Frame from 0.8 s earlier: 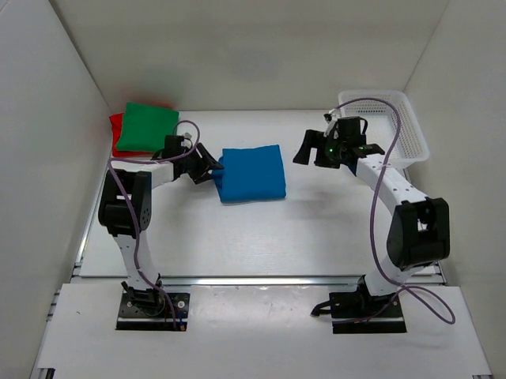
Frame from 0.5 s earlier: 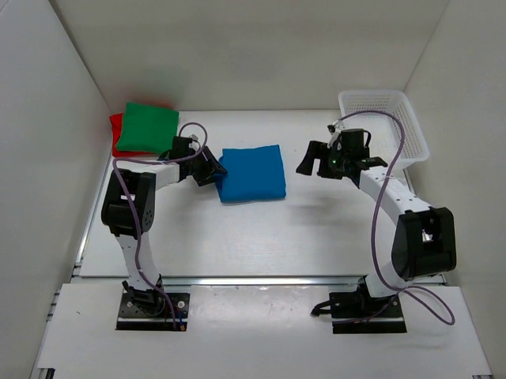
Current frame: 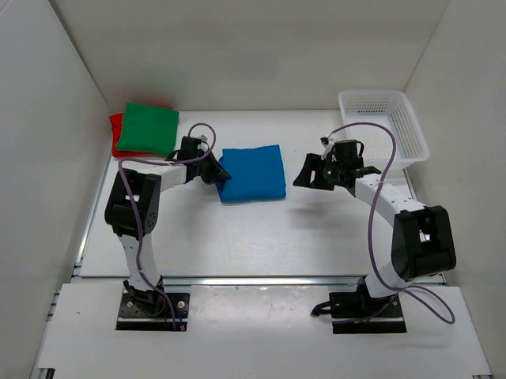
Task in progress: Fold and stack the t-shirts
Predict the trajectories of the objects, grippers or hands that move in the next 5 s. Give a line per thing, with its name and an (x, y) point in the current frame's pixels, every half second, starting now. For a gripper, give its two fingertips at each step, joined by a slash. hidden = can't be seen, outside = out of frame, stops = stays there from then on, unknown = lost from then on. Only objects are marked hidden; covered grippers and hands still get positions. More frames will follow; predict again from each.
blue t-shirt: (252, 174) (247, 184) (242, 189) (244, 189) (252, 185) (228, 167) (188, 136) (151, 121) (146, 118) (145, 123) (142, 123)
robot's left gripper: (229, 178)/(229, 178) (228, 195)/(229, 194) (206, 207)/(221, 196) (211, 203)/(227, 193) (231, 191)/(231, 191) (203, 160)/(205, 160) (168, 105)/(170, 105) (130, 114)/(133, 113) (103, 116)/(125, 106) (146, 144)/(170, 136) (160, 199)/(186, 193)
robot's right gripper: (295, 184)/(307, 186) (292, 191)/(305, 193) (290, 193)/(302, 194) (290, 193)/(302, 195) (291, 191)/(303, 194) (295, 185)/(306, 187) (303, 188)/(314, 189) (296, 184)/(306, 186) (290, 187)/(300, 189) (295, 193)/(314, 195) (304, 209)/(325, 209)

